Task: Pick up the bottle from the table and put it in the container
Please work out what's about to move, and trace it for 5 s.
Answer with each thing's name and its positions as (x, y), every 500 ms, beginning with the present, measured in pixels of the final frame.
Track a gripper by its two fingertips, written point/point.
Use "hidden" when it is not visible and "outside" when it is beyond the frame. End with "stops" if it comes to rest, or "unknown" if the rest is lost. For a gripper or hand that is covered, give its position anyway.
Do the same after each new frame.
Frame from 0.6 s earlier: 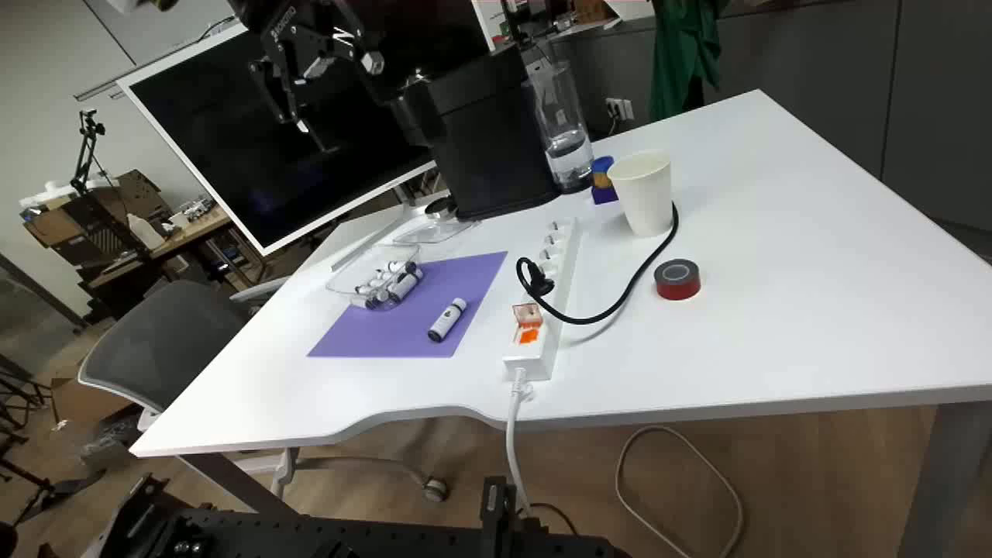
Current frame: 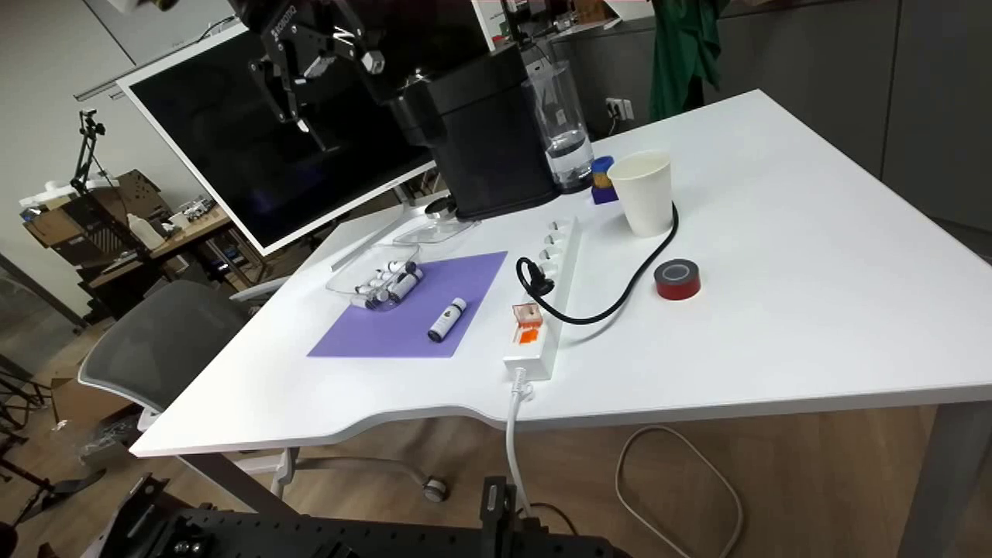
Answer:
small white bottle with dark band: (446, 319) (446, 319) (446, 319) (446, 319) (446, 319) (446, 319) (446, 319) (445, 312) (441, 295) (391, 259) (360, 257)
gripper: (388, 101)/(337, 145) (403, 127)/(354, 165) (416, 230)/(369, 253) (420, 252)/(374, 272) (436, 301)/(391, 312) (455, 341)/(412, 344) (457, 332)/(423, 333) (451, 330)/(439, 330) (448, 311)/(436, 312) (398, 259)/(386, 262) (367, 260)/(355, 263)

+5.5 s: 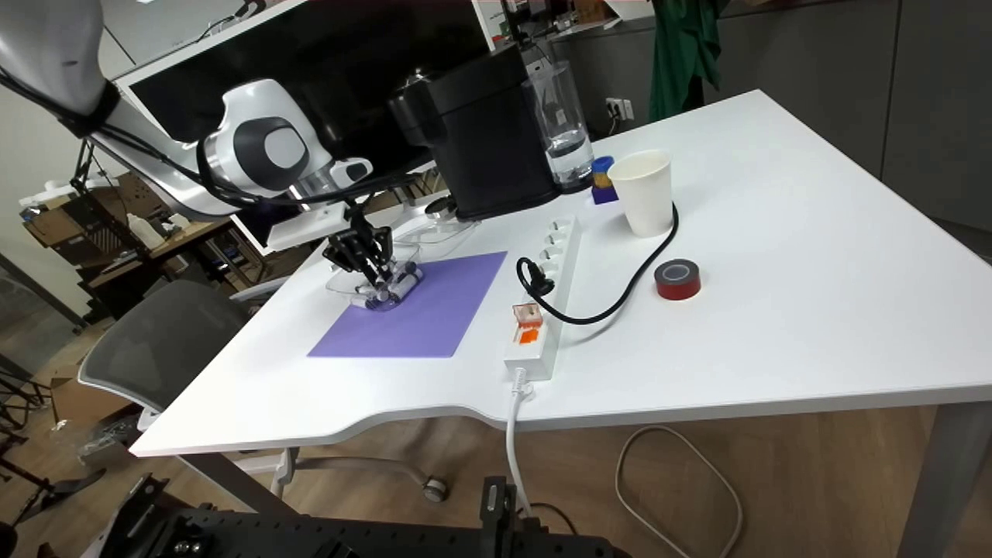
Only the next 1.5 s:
gripper: (390, 279)/(379, 282) (402, 278)/(379, 284) (410, 262)/(372, 274) (411, 225)/(372, 243)

